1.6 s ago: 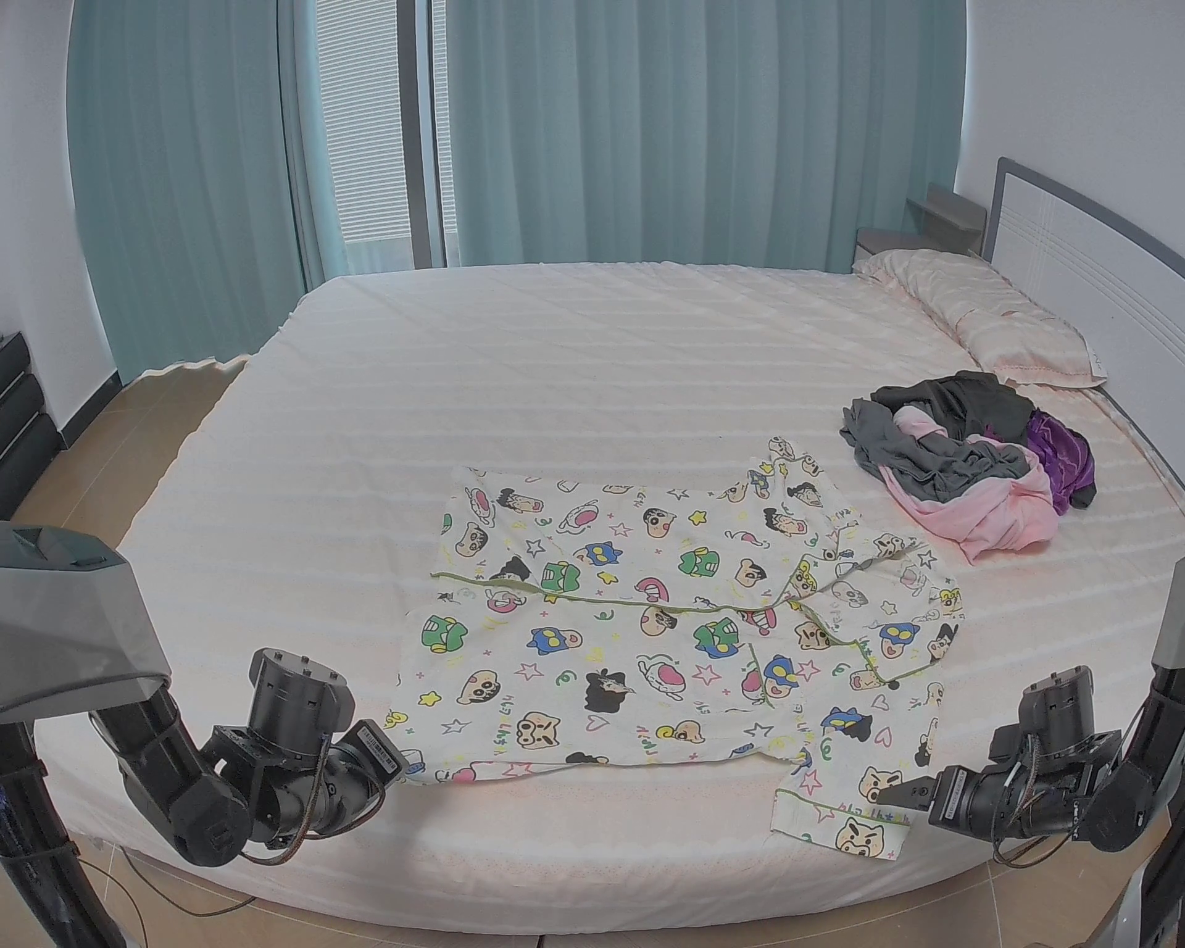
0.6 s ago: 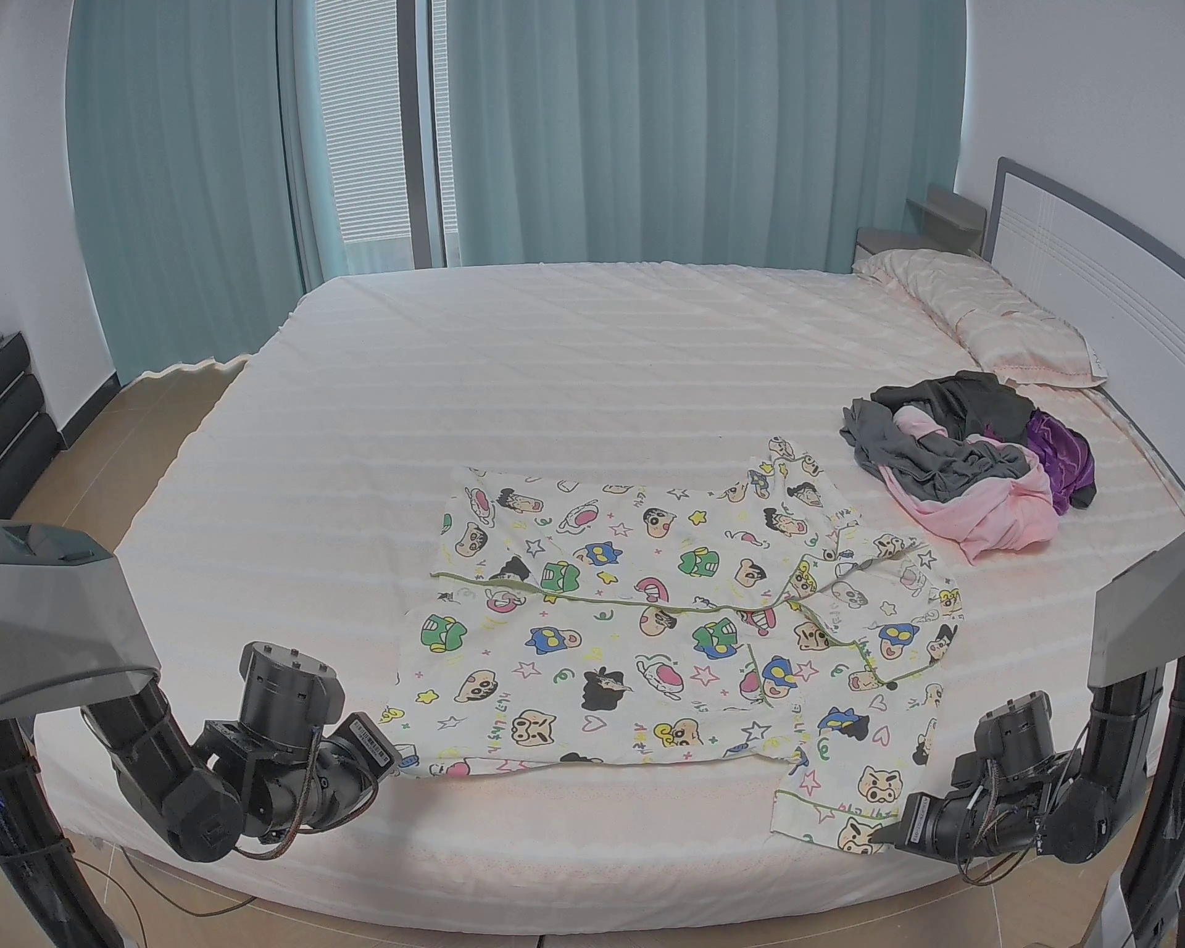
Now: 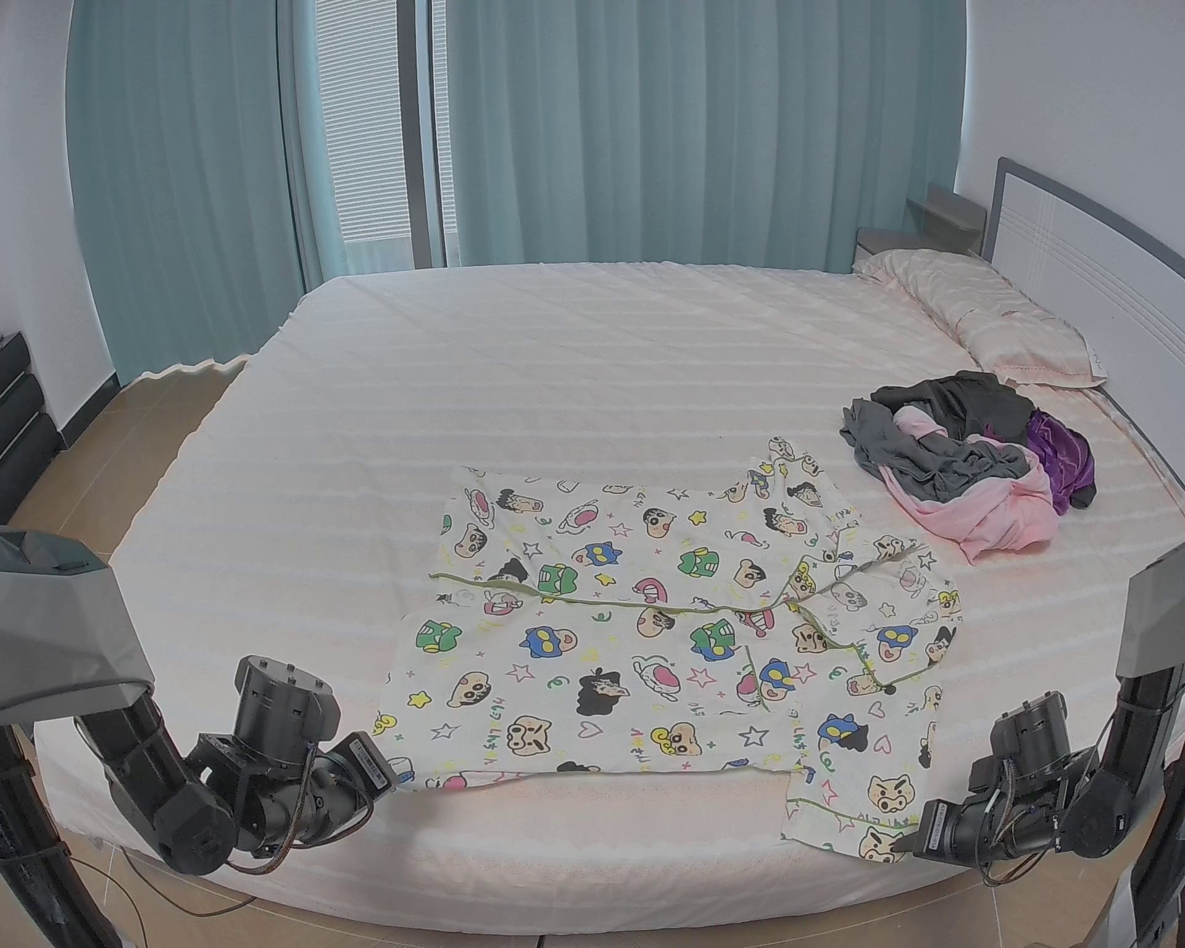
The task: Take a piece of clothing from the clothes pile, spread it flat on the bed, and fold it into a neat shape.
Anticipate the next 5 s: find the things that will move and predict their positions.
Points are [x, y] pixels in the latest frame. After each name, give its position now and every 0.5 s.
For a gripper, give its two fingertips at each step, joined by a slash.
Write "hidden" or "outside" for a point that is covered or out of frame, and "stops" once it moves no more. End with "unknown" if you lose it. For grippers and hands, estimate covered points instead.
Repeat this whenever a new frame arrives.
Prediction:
white cartoon-print pajama shirt: [676, 644] [672, 659] [667, 673] [666, 676] [665, 676] [666, 697] [659, 714] [626, 714] stops
robot's left gripper: [380, 778]/[384, 775] [372, 803]/[376, 801] [364, 829]/[368, 827] [352, 846]/[387, 836] [312, 812]/[390, 783] [315, 761]/[383, 712] [323, 770]/[393, 724] [316, 746]/[382, 696] [317, 678]/[379, 638] [328, 684]/[390, 651] [356, 681]/[359, 679]
robot's right gripper: [898, 844]/[902, 845] [927, 854]/[930, 854] [932, 867]/[936, 867] [920, 869]/[948, 868] [925, 822]/[991, 825] [937, 785]/[1000, 795] [937, 785]/[1000, 794] [934, 784]/[997, 794] [923, 792]/[987, 800] [913, 800]/[978, 807] [913, 800]/[978, 808]

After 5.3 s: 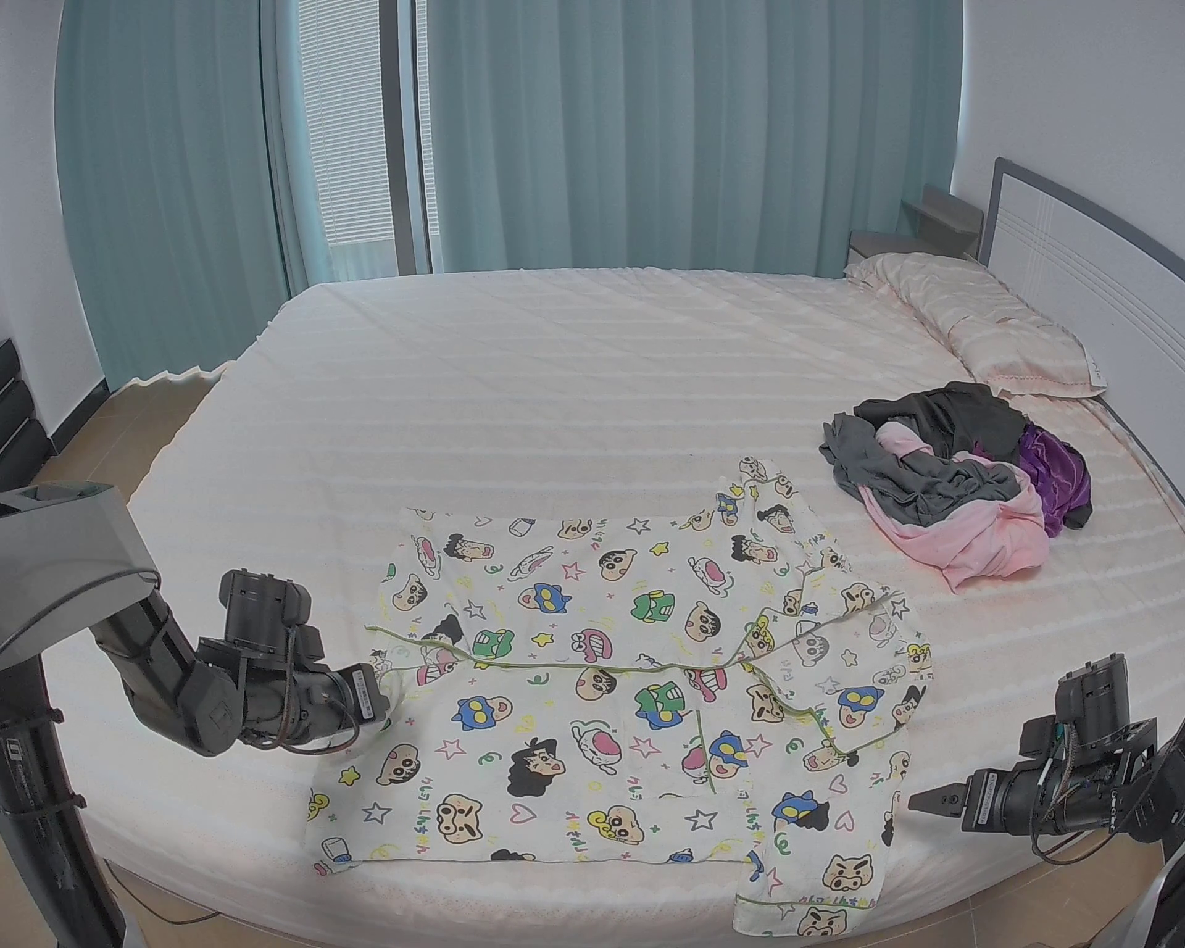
robot's left gripper: [382, 704]/[386, 703] [397, 716]/[408, 714] [400, 730]/[480, 722] [425, 757]/[515, 761] [429, 770]/[522, 778] [412, 765]/[510, 775] [391, 783]/[493, 804] [354, 751]/[457, 760] [324, 725]/[407, 696] [359, 745]/[413, 683] [380, 740]/[415, 698]

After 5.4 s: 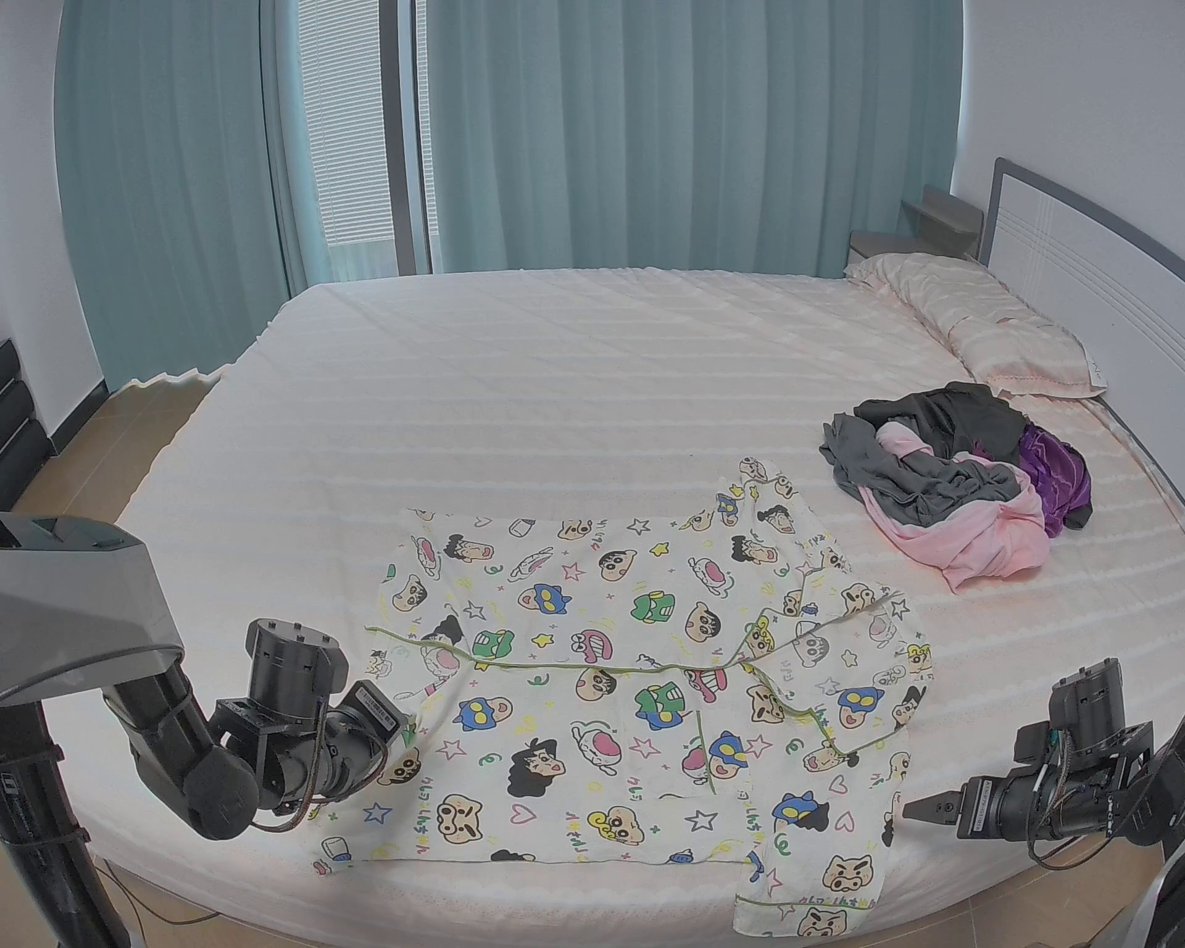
robot's left gripper: [395, 727]/[398, 724] [362, 677]/[366, 674] [335, 685]/[338, 683] [285, 672]/[339, 629] [320, 682]/[370, 630] [342, 695]/[387, 637] [325, 622]/[351, 550] [322, 635]/[355, 572] [354, 642]/[395, 583] [369, 630]/[398, 589] [366, 628]/[369, 625]

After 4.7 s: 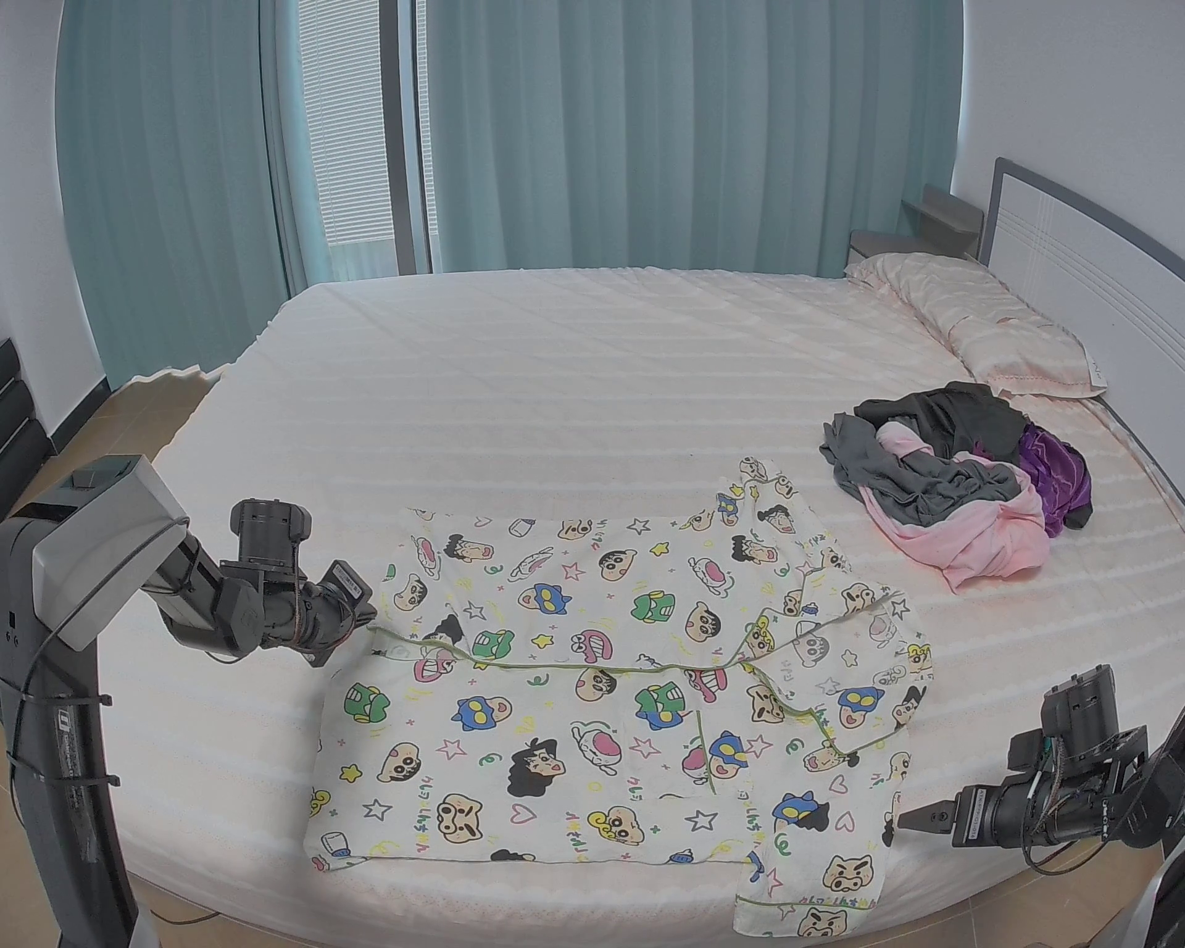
robot's left gripper: [373, 617]/[376, 612] [366, 621]/[368, 618] [353, 635]/[396, 575] [374, 615]/[387, 596] [369, 625]/[372, 621] [354, 644]/[357, 640] [350, 650]/[353, 647] [318, 674]/[369, 619] [315, 682]/[360, 616] [319, 686]/[361, 615] [325, 692]/[367, 620]
robot's right gripper: [902, 819]/[969, 823] [903, 819]/[970, 822] [903, 819]/[970, 823] [903, 819]/[970, 822] [903, 819]/[970, 823] [904, 818]/[970, 821] [904, 817]/[971, 820] [906, 808]/[972, 813] [910, 653]/[968, 682] [864, 550]/[919, 587] [825, 525]/[879, 561]

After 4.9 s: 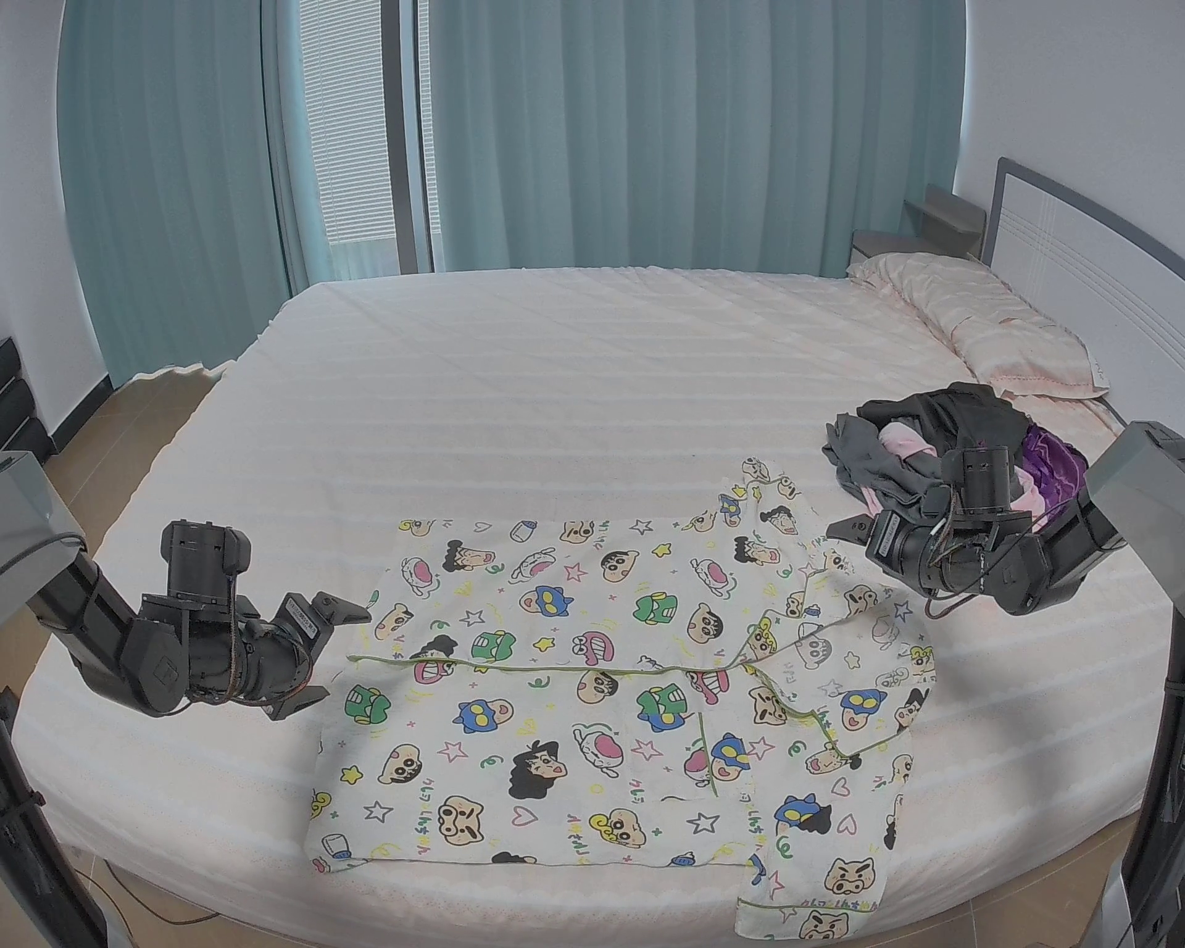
white cartoon-print pajama shirt: [618, 713] [617, 712] [607, 719] [600, 731] [600, 745] stops
robot's right gripper: [830, 531]/[884, 568] [806, 517]/[860, 553] [801, 524]/[855, 559] [800, 519]/[854, 554] [789, 526]/[843, 560] [796, 545]/[813, 555] [829, 554]/[832, 556] [845, 561]/[848, 563] [849, 569]/[854, 572] [816, 511]/[867, 550] [790, 516]/[839, 551]

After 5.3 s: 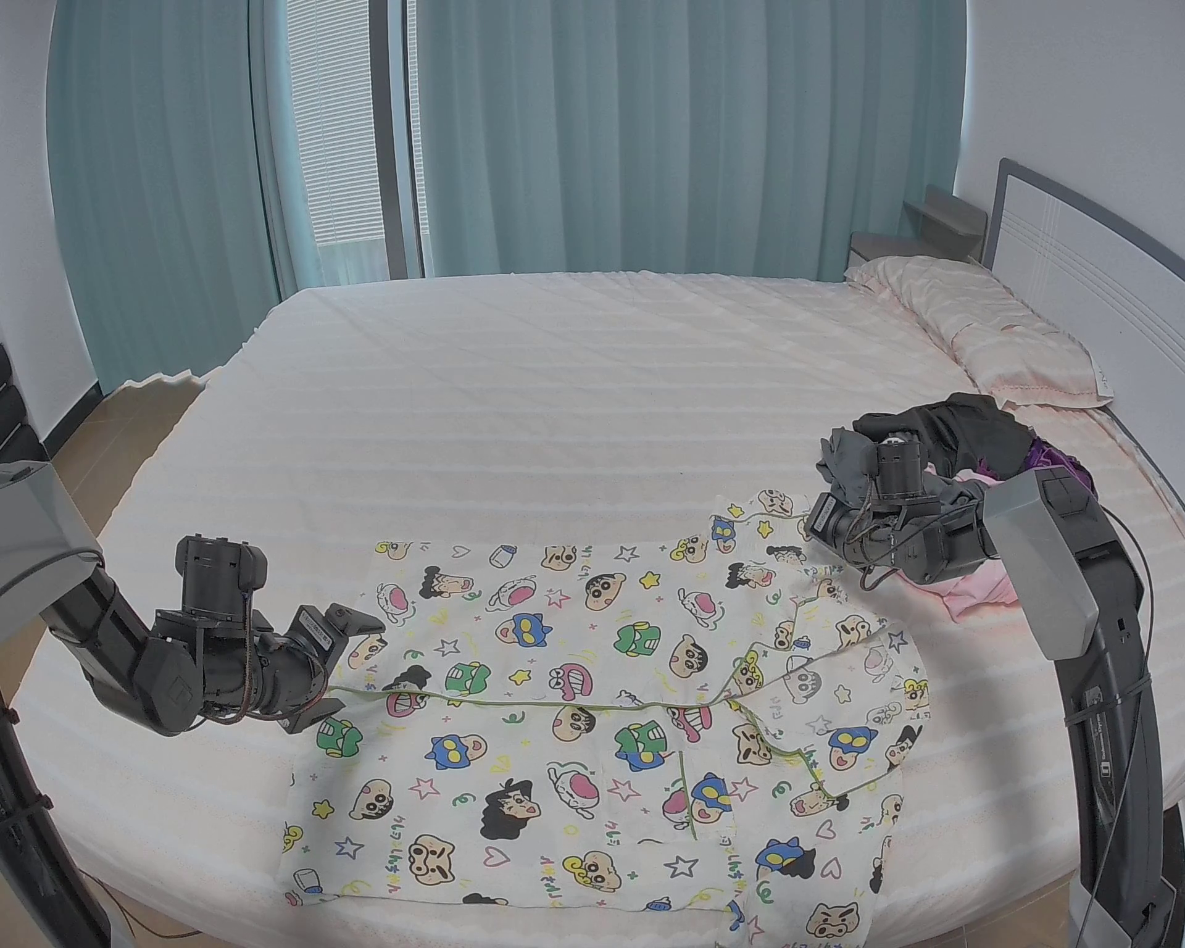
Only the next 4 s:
white cartoon-print pajama shirt: [602, 748] [602, 748] [602, 748] [602, 748] [603, 745] [604, 743] [604, 742] [602, 725] [602, 676]
robot's left gripper: [341, 702]/[382, 629] [341, 705]/[382, 631] [341, 705]/[381, 631] [341, 705]/[381, 632] [341, 705]/[382, 632] [341, 706]/[381, 632] [340, 706]/[381, 633] [331, 704]/[370, 630] [315, 772]/[358, 700]
robot's right gripper: [811, 528]/[815, 531] [820, 491]/[822, 493] [786, 498]/[837, 533] [776, 514]/[825, 547] [808, 508]/[811, 510] [820, 475]/[823, 477] [800, 476]/[850, 508] [831, 485]/[887, 523] [886, 591]/[939, 645]

